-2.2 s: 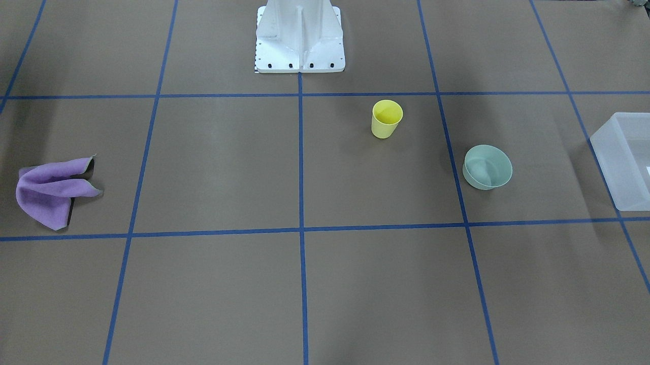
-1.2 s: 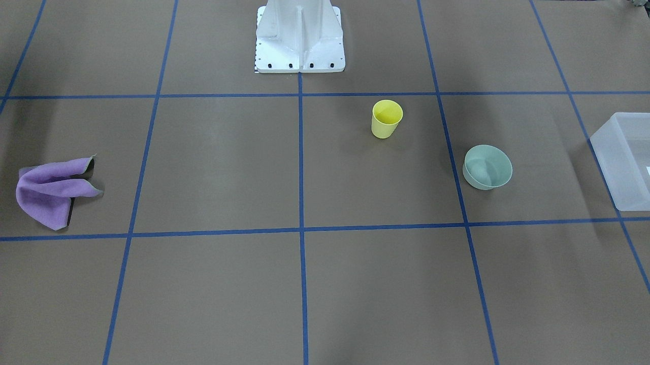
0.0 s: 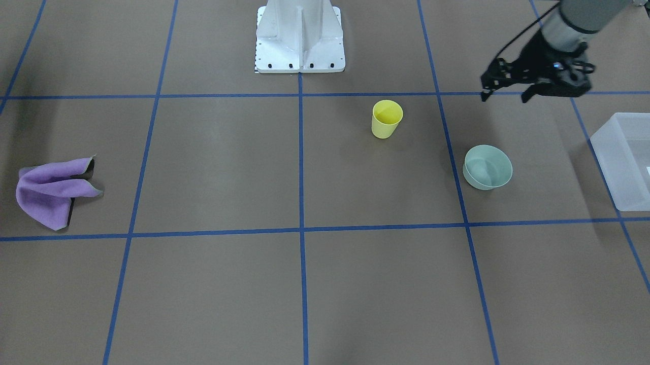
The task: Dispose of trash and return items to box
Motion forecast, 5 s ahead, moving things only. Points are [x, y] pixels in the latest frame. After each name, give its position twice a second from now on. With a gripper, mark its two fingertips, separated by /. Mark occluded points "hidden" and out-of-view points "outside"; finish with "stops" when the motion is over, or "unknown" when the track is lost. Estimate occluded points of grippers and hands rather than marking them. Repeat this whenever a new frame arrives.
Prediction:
yellow cup: [387, 119] [387, 119] [387, 119] [387, 119] [395, 116] [402, 114] [406, 113] hidden hidden hidden hidden
right gripper: [483, 99]/[490, 94] [451, 103]/[455, 97] [418, 106]/[420, 100] [385, 109]/[385, 102] [398, 110]/[400, 105] [412, 111]/[416, 107] [419, 112]/[425, 108] outside outside outside outside

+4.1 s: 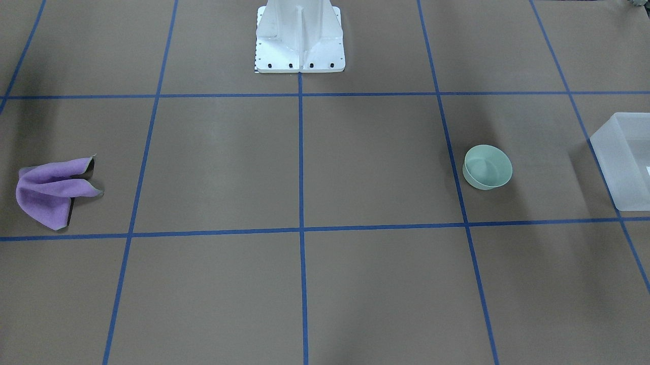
pale green bowl: [487, 167] [487, 167] [487, 167] [487, 167] [487, 167] [487, 167] [487, 167] [485, 167] [483, 167] [539, 157] [596, 147]
right gripper: outside outside outside outside outside outside [494, 165]/[510, 164] [494, 165]/[506, 164] [497, 165]/[502, 163] [556, 157]/[560, 157] [614, 149]/[619, 150]

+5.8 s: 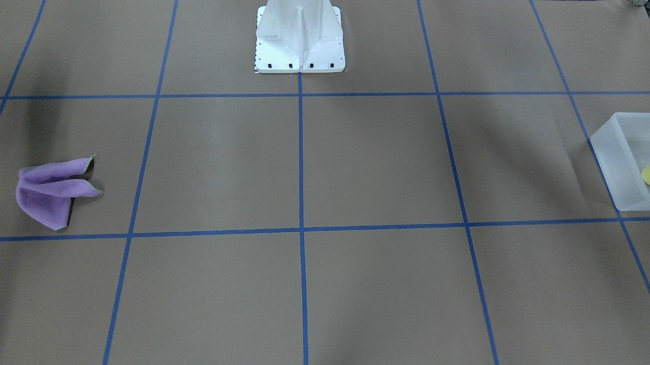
purple cloth: [54, 190] [54, 190] [54, 190] [54, 190] [54, 190] [54, 190] [54, 190] [50, 190] [41, 191] [31, 191] [25, 192]

